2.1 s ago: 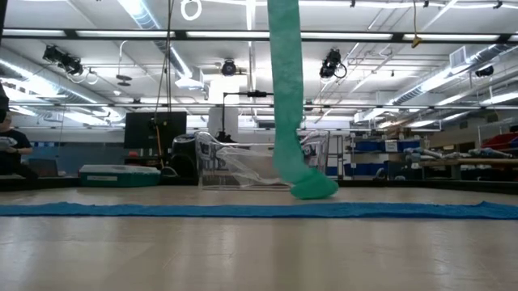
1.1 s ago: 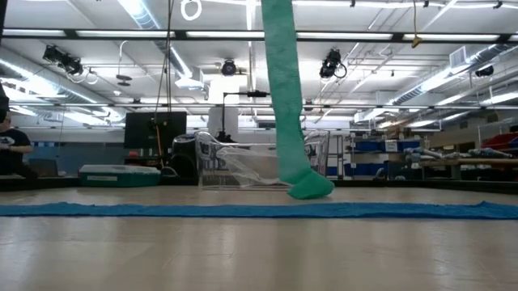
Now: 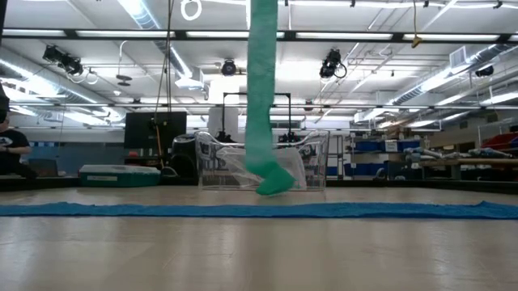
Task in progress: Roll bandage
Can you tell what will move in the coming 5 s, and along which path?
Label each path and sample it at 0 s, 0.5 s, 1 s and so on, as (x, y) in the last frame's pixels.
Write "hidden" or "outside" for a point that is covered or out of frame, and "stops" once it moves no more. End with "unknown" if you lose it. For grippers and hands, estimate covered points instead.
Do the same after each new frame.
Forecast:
green bandage strip: (261, 99) (267, 98) (267, 97) (266, 95) (240, 103) (247, 114) (253, 110) (254, 101) (255, 104) (250, 100) (246, 96)

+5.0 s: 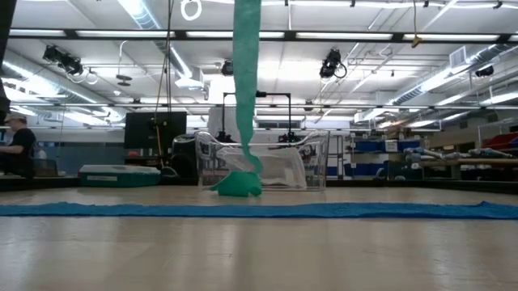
green bandage strip: (245, 96) (257, 97) (264, 106) (266, 101) (271, 103) (265, 85) (264, 84) (263, 92) (266, 95) (277, 93) (281, 91)

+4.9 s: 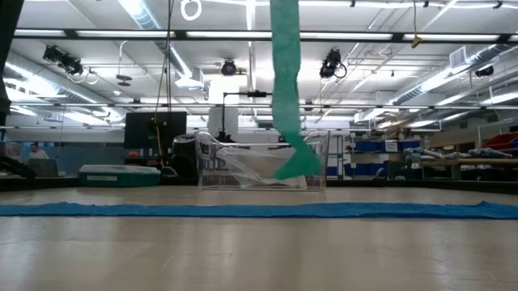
green bandage strip: (287, 91) (267, 91) (256, 89) (251, 91) (257, 97) (260, 100) (262, 100) stops

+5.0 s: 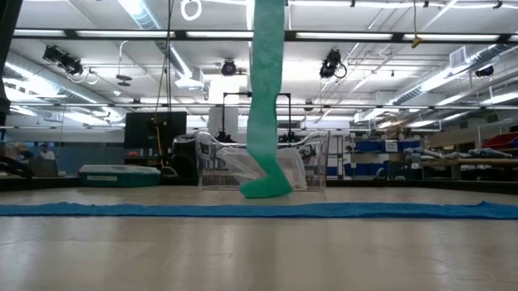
green bandage strip: (265, 100) (267, 100) (269, 100) (269, 101) (268, 102) (267, 102) (267, 101) (265, 100) (277, 99) (274, 99) (272, 99)

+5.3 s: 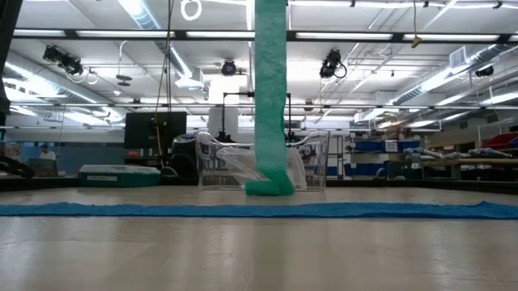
green bandage strip: (270, 99) (278, 98) (285, 98) (319, 103) (299, 105) (269, 105) (270, 107) (271, 107) (280, 103) (272, 95) (295, 86)

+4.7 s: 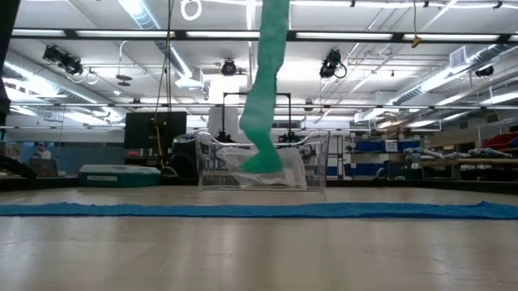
green bandage strip: (264, 90) (316, 83) (297, 81) (279, 78) (273, 67) (274, 67) (279, 72) (284, 77) (289, 77) stops

